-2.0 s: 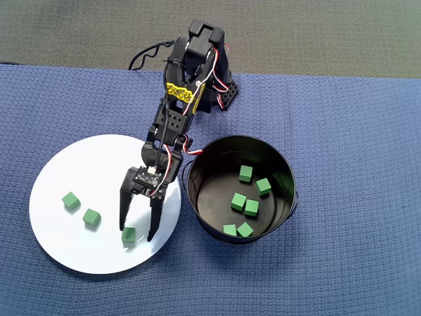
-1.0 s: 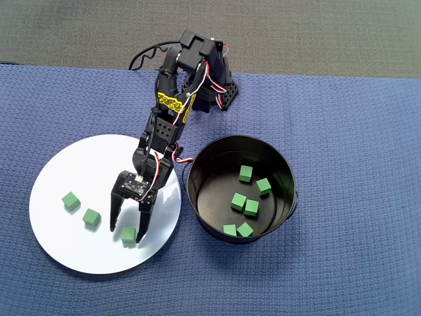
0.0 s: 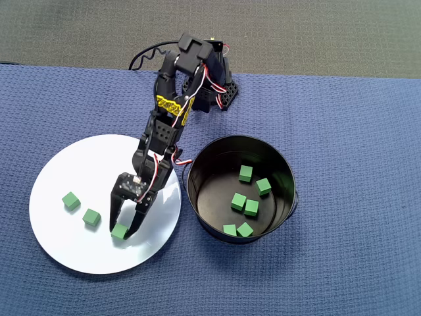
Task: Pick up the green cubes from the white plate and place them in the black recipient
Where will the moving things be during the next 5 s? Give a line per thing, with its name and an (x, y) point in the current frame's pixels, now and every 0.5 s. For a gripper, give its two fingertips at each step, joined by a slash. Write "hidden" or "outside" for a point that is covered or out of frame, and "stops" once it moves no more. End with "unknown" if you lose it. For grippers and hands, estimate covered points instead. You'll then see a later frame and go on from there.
green cube: (120, 231) (184, 206) (257, 192) (262, 197) stops
green cube: (91, 217) (91, 217) (91, 217) (91, 217) (91, 217) (91, 217) (91, 217) (91, 217) (93, 214) (113, 214) (157, 216)
gripper: (113, 236)/(116, 237) (139, 201)/(142, 202) (252, 189)/(256, 189) (228, 203)/(248, 205) (106, 222)/(120, 230) (78, 218)/(93, 228) (76, 219)/(91, 229) (77, 220)/(87, 226) (82, 218)/(84, 219) (119, 214)/(122, 215) (224, 198)/(227, 198)

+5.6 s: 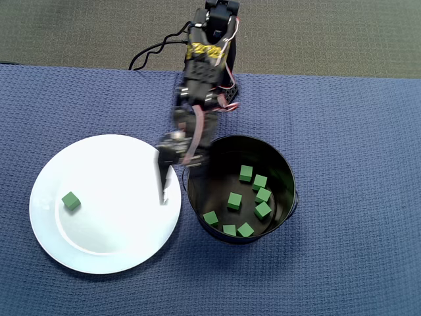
green cube: (71, 201) (71, 201) (71, 201) (71, 200) (73, 194) (93, 174) (204, 171) (222, 177) (240, 183) (243, 184) (243, 184)
gripper: (168, 208)/(191, 214) (77, 194)/(98, 211) (55, 185)/(70, 204) (58, 191)/(69, 204) (60, 199)/(62, 201) (82, 179)/(84, 181) (196, 172)/(198, 173) (228, 177)/(236, 189) (215, 164)/(215, 167) (220, 155)/(220, 159) (230, 130)/(231, 132)

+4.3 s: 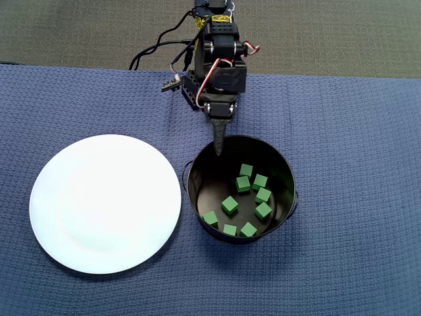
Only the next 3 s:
gripper: (219, 150)/(219, 152) (229, 145)/(230, 147) (225, 108)/(227, 109) (207, 113)/(208, 116) (200, 123)/(200, 126) (200, 134)/(200, 135) (207, 140)/(208, 141)

